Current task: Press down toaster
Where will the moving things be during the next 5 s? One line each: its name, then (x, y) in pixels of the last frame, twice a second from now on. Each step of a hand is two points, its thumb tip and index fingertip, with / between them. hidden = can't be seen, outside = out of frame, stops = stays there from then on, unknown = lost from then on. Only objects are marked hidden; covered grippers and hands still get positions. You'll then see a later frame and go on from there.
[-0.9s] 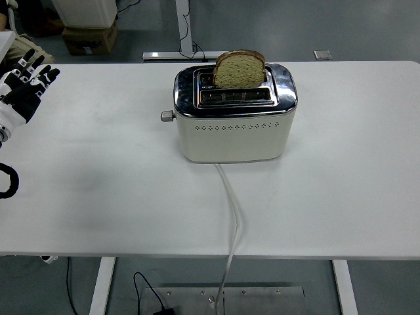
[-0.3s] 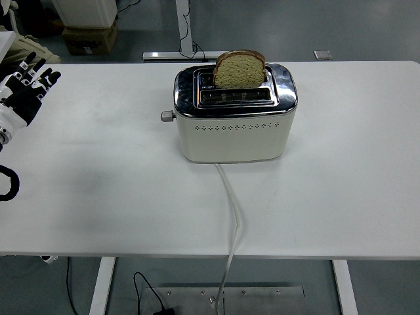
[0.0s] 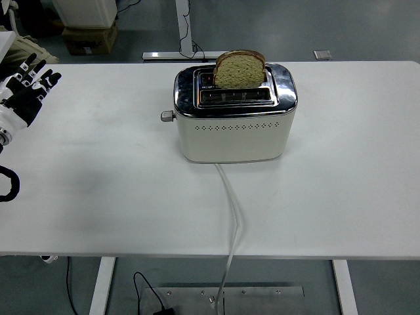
black and white robot hand: (60, 74)/(35, 54) (61, 77)/(36, 56) (62, 77)/(37, 56) (66, 70)/(43, 49) (104, 80)/(87, 42) (126, 121)/(121, 70) (129, 154)/(140, 99) (143, 157)/(157, 102) (147, 159)/(164, 103) (149, 160)/(164, 105) (152, 164)/(166, 111)

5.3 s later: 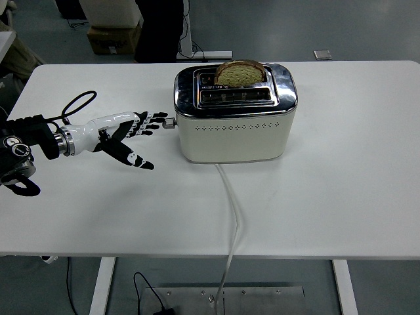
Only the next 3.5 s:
slice of bread: (240, 82) (240, 82) (240, 86) (240, 83) (240, 73) stops
black and white robot hand: (154, 167)/(167, 115) (157, 168)/(169, 117) (157, 174)/(169, 122) (155, 179)/(167, 129) (143, 172)/(152, 124) (122, 134)/(125, 85) (107, 78)/(100, 26) (66, 53)/(47, 14)

